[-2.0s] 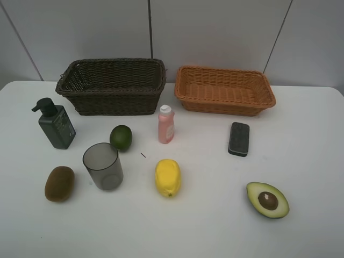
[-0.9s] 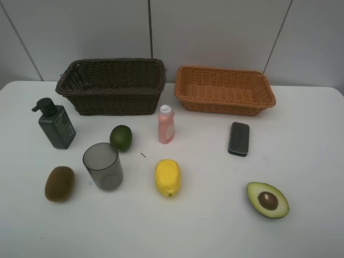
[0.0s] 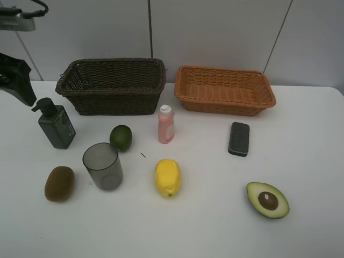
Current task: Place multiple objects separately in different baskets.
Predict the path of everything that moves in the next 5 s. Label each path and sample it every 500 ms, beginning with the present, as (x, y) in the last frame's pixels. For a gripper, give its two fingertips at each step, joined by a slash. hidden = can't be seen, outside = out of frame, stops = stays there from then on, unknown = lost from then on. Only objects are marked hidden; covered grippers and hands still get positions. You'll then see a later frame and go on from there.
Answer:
dark green pump bottle: (56, 124) (56, 124) (56, 124) (58, 102) (75, 59) (80, 70) (85, 81) (85, 81) hidden hidden (85, 81)
left gripper: (0, 110)/(32, 106) (29, 115)/(62, 117) (37, 127)/(67, 127) (46, 103)/(62, 103) (61, 56)/(78, 53) (57, 53)/(82, 49) (52, 50)/(85, 45) (34, 72)/(76, 63) (81, 126)/(120, 124) (98, 141)/(132, 137) (105, 142)/(137, 138)

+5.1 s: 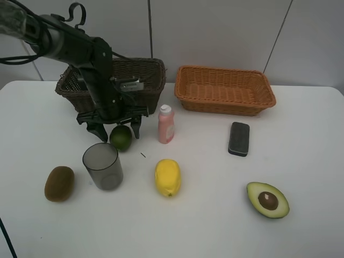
green lime: (121, 138) (143, 103) (165, 68) (189, 76) (194, 84) (196, 87) stops
left gripper: (106, 142)/(138, 139) (130, 106)/(159, 103) (155, 69)/(180, 68) (178, 70)/(203, 69) (171, 57)/(203, 54) (138, 62)/(177, 58) (76, 116)/(121, 117) (53, 158)/(99, 164) (70, 155)/(112, 159) (78, 154)/(118, 158) (83, 154)/(122, 159)

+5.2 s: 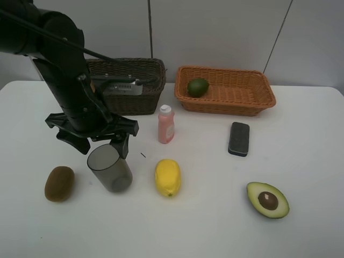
grey translucent cup: (110, 168) (110, 168) (109, 170) (110, 171) (110, 171) (108, 171) (116, 116) (121, 65) (124, 75) (116, 86) (110, 87)
left gripper: (85, 154)/(124, 159) (87, 154)/(125, 159) (93, 157)/(130, 162) (92, 167)/(130, 172) (92, 175)/(129, 179) (89, 176)/(125, 180) (99, 121)/(132, 122) (106, 69)/(136, 67) (107, 73)/(136, 69) (101, 58)/(133, 53) (55, 65)/(99, 58)

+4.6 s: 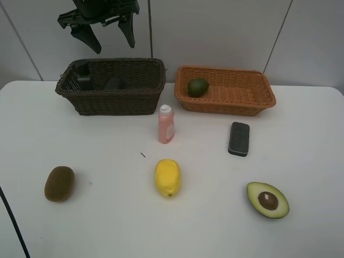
brown kiwi: (60, 184) (60, 184) (60, 184) (58, 185) (53, 188) (56, 169) (127, 99) (193, 70) (214, 76) (226, 86) (238, 95)
left gripper: (99, 53)/(133, 48) (46, 70)/(91, 64) (21, 153)/(68, 152) (18, 190)/(61, 191) (28, 198)/(62, 199) (39, 183)/(69, 182) (115, 110)/(140, 109) (181, 79)/(203, 77) (176, 62)/(202, 63) (156, 46)/(186, 48) (135, 29)/(169, 34)

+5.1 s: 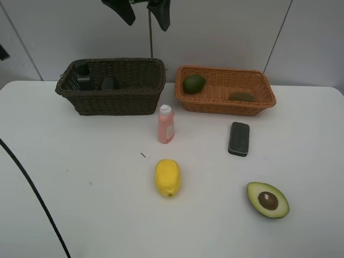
left gripper: (131, 25)/(166, 31) (22, 67)/(32, 65) outside outside outside outside outside outside outside outside outside
right gripper: outside outside outside outside outside outside outside (280, 135)/(321, 143) (234, 132)/(268, 135) (223, 137)/(255, 140) (223, 139)/(251, 141)

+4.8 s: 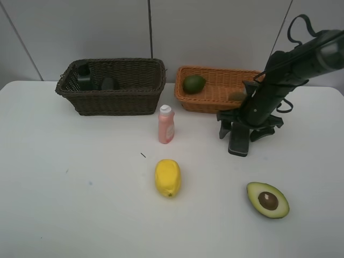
black and blue board eraser: (239, 139) (240, 140) (240, 134) (177, 63) (137, 60) (128, 80) stops
right gripper: (220, 139)/(252, 141) (226, 139)/(251, 140) (229, 132)/(250, 132) (166, 57)/(188, 59) (127, 56)/(147, 59) (128, 58)/(161, 61) (150, 86)/(185, 89) (151, 97)/(187, 102) (151, 109)/(189, 115) (153, 118)/(184, 123) (155, 126)/(176, 130)

